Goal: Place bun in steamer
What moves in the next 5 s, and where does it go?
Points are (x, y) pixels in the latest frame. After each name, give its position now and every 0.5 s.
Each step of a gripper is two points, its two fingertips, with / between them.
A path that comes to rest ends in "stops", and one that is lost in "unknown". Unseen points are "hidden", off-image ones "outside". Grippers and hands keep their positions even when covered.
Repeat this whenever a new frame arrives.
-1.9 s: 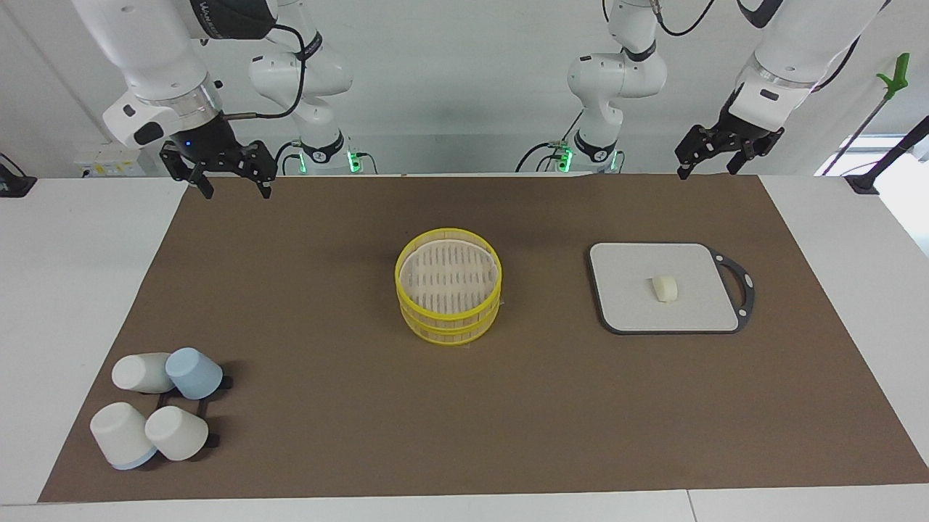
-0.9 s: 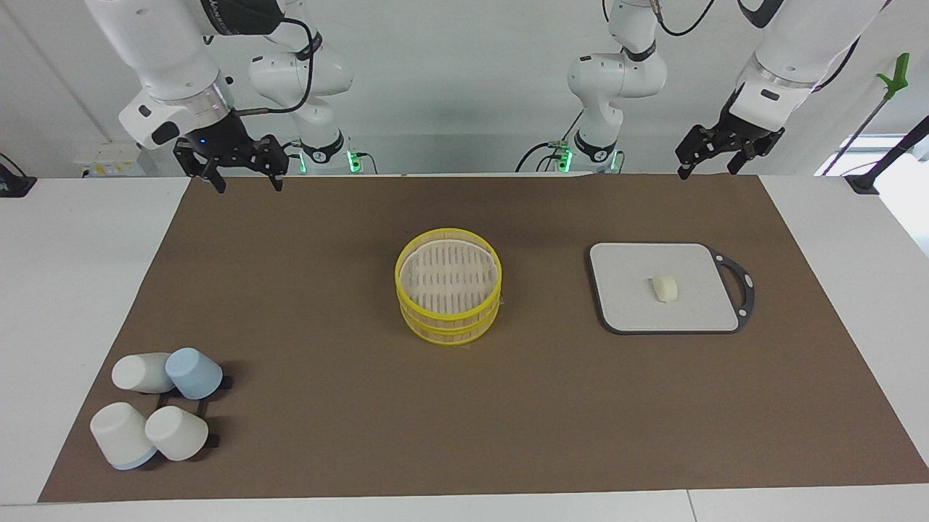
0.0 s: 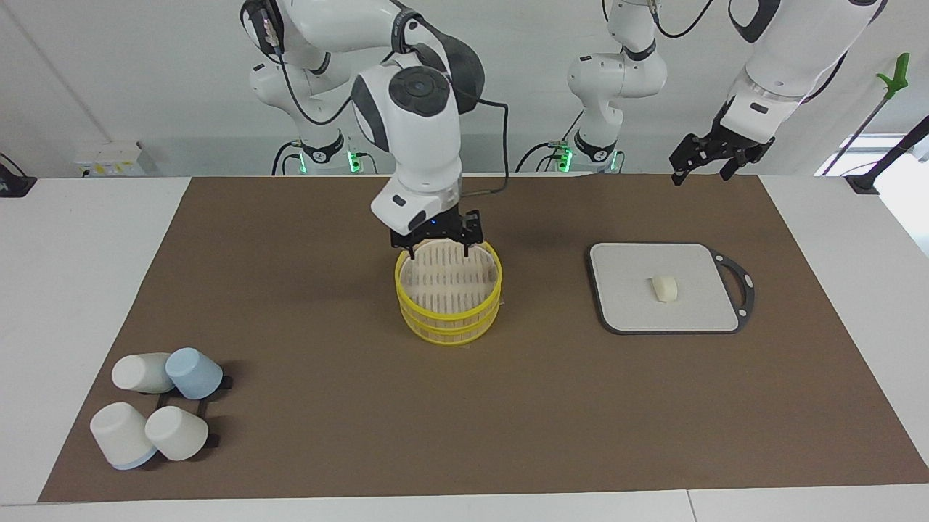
yellow steamer lid: (449, 278) (449, 278) (449, 278) (449, 278) (436, 276) (399, 271) (363, 265) (295, 262) (278, 259) (280, 260) (294, 265)
small white bun: (665, 289) (665, 289) (665, 289) (665, 289) (657, 287) (636, 280) (616, 273) (504, 268) (465, 285) stops
robot's left gripper: (679, 183)/(723, 178) (666, 228)/(706, 224) (648, 280)/(684, 277) (647, 287)/(674, 285) (657, 288)/(662, 287) (661, 285)/(667, 285) (589, 270)/(595, 268) (473, 263)/(480, 261) (454, 289)/(463, 287) (442, 292)/(473, 284) (524, 271)/(563, 257)
robot's right gripper: (419, 259)/(467, 257) (497, 270)/(540, 267) (489, 280)/(531, 279) (488, 280)/(519, 278) (498, 278)/(502, 278) (496, 272)/(499, 272) (403, 256)/(408, 255) (338, 251)/(343, 250) (340, 248)/(344, 248) (340, 248)/(344, 248) (348, 256)/(353, 256)

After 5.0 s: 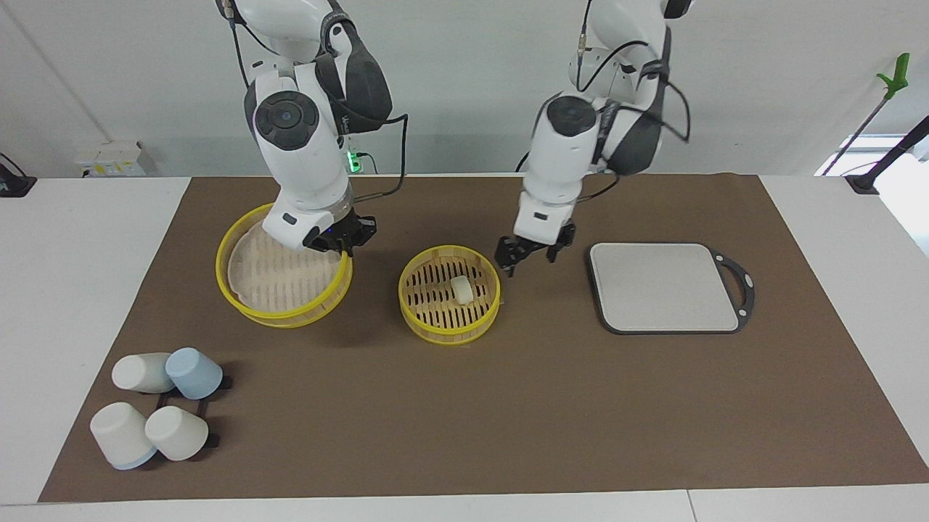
yellow steamer lid: (285, 265) (400, 265) (445, 267) (451, 274) stops
robot's left gripper: (509, 275)/(547, 262) (641, 224)/(683, 214) (669, 195)/(713, 191) (675, 194)/(718, 188) (678, 197)/(721, 191) stops
robot's right gripper: (345, 255)/(349, 254) (453, 256)/(457, 256) (495, 273)/(498, 272) (497, 278)/(501, 278) (503, 277)/(506, 276) (501, 278)/(504, 277) (498, 276)/(501, 276) (496, 274)/(499, 274) (491, 274)/(501, 273) (485, 275)/(507, 272) (467, 272)/(509, 271)

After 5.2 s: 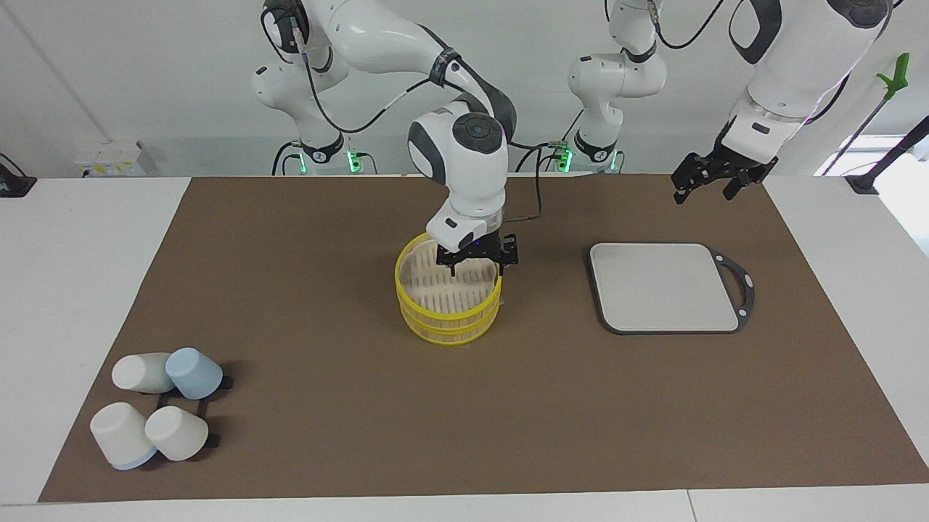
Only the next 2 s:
robot's right gripper: (455, 274)/(498, 274) (366, 261)/(414, 266) (253, 205)/(304, 208) (231, 186)/(282, 187) (213, 193)/(265, 192)

